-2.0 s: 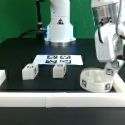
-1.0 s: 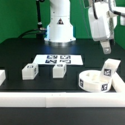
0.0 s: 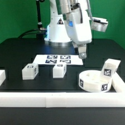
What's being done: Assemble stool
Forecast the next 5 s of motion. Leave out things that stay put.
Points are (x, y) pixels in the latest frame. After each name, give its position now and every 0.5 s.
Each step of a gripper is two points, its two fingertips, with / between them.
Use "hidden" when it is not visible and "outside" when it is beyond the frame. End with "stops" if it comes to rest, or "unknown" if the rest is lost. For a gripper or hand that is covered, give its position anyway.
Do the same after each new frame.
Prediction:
white stool leg: (60, 70) (60, 70) (60, 70) (60, 70) (60, 70) (60, 70) (60, 70) (60, 70) (60, 70) (62, 67) (66, 53)
gripper: (80, 53)/(82, 58) (69, 58)/(86, 61) (63, 61)/(84, 60) (41, 63)/(62, 63) (44, 64)/(63, 64) (45, 66)/(64, 67) (49, 66)/(68, 66) (52, 70)/(70, 70) (55, 70)/(66, 70) (56, 68)/(65, 69) (60, 46)/(70, 47)

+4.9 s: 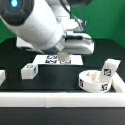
white stool leg: (65, 53) (69, 54) (73, 55) (79, 56) (84, 57) (76, 58) (72, 59) (79, 59) (84, 61) (86, 62) (87, 64)
gripper: (60, 50)/(70, 50) (60, 51)/(70, 51) (67, 49)/(79, 48) (74, 47)/(86, 47) (77, 48)/(89, 47) (74, 48)/(86, 48) (67, 50)/(78, 49) (76, 50)/(88, 49) (78, 51)/(89, 49) (82, 54)/(93, 53) (83, 57)/(93, 56)

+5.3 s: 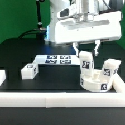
white stool leg: (87, 66) (84, 66) (84, 66) (84, 66) (84, 66) (84, 66) (84, 66) (84, 66) (85, 66) stops
gripper: (82, 57)/(93, 56) (78, 58)/(97, 56) (73, 51)/(95, 49) (73, 51)/(95, 48) (71, 53)/(93, 49) (69, 56)/(91, 51) (72, 59)/(88, 52) (77, 62)/(88, 54) (80, 60)/(87, 56) (81, 60)/(87, 56) (80, 60)/(91, 58)

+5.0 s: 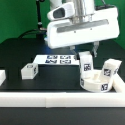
round white stool seat: (96, 81) (98, 83) (99, 86) (99, 88) stops
white stool leg: (110, 71) (107, 73) (101, 77) (92, 79) stops
white stool leg: (86, 66) (85, 67) (88, 67) (94, 66) (95, 66) stops
gripper: (80, 60)/(91, 58) (79, 59)/(90, 59) (85, 59)/(92, 59) (95, 59)/(95, 61) (97, 56)/(98, 60) (95, 52)/(107, 53) (90, 54)/(113, 51) (87, 56)/(109, 51) (94, 58)/(107, 53) (96, 60)/(98, 55) (92, 63)/(94, 57)

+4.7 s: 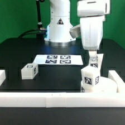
white stool leg: (91, 79) (91, 79) (90, 77) (90, 73) (90, 70) (91, 69) stops
white stool leg: (95, 66) (95, 66) (98, 67) (102, 67) (106, 68) (108, 68) (108, 69) (108, 69) (108, 69) (108, 69) (107, 69)
gripper: (94, 62)/(96, 56) (92, 62)/(94, 58) (92, 61)/(97, 59) (92, 61)/(103, 59) (100, 62)/(112, 61) (104, 61)/(114, 61) (109, 62)/(113, 62) (112, 61)/(109, 63) (112, 60)/(106, 63) (110, 50)/(106, 51) (108, 51)/(119, 50)

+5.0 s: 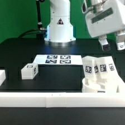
round white stool seat: (100, 86) (100, 86) (100, 86) (100, 86) (100, 86) (98, 86) (97, 86) (98, 86) (100, 87) (94, 86) (92, 85)
white stool leg: (92, 69) (92, 69) (92, 69) (92, 69) (92, 69) (91, 69) (90, 69) (92, 69) (94, 69) (92, 69) (95, 68)
white stool leg: (107, 69) (107, 69) (107, 69) (107, 69) (107, 69) (107, 68) (107, 68) (109, 69) (113, 70) (109, 71) (105, 72)
gripper: (108, 51)/(119, 50) (104, 52)/(124, 49) (104, 53)/outside (104, 56)/(122, 53) (99, 63)/(116, 60) (101, 65)/(113, 63) (102, 65)/(111, 63) (105, 65)/(117, 64) (108, 66)/(119, 65) (105, 66)/(111, 67) (104, 67)/(103, 68)

